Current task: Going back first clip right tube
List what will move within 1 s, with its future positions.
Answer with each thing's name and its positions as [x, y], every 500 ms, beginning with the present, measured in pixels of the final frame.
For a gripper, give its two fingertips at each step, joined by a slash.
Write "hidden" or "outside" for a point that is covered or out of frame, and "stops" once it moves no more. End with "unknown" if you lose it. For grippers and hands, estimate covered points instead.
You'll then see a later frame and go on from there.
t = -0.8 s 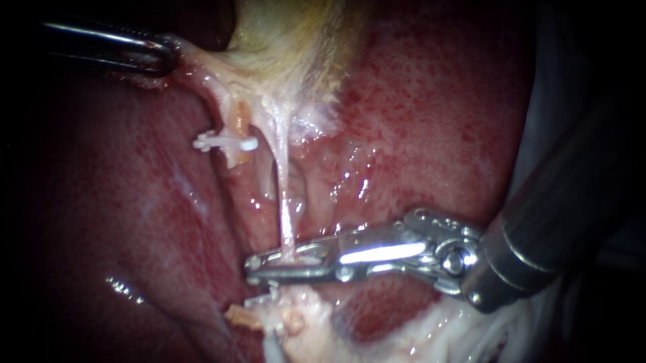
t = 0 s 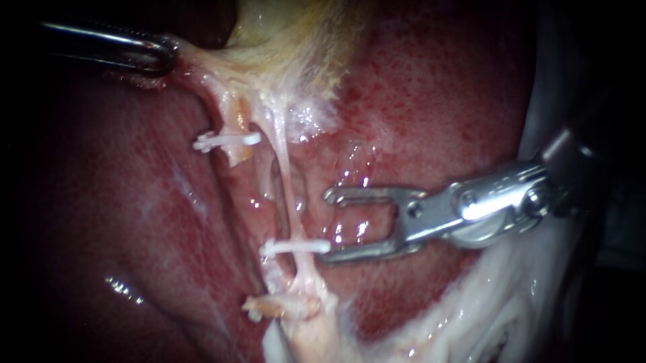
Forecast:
white surgical clip: [296, 247] [297, 247] [314, 250]
gallbladder with tubes: [278, 67] [282, 69] [303, 79]
left gripper: [176, 48]/[171, 66] [182, 51]/[177, 69] [224, 84]/[218, 99]
right gripper: [327, 196]/[321, 258] [403, 169]/[407, 238] [405, 170]/[408, 238]

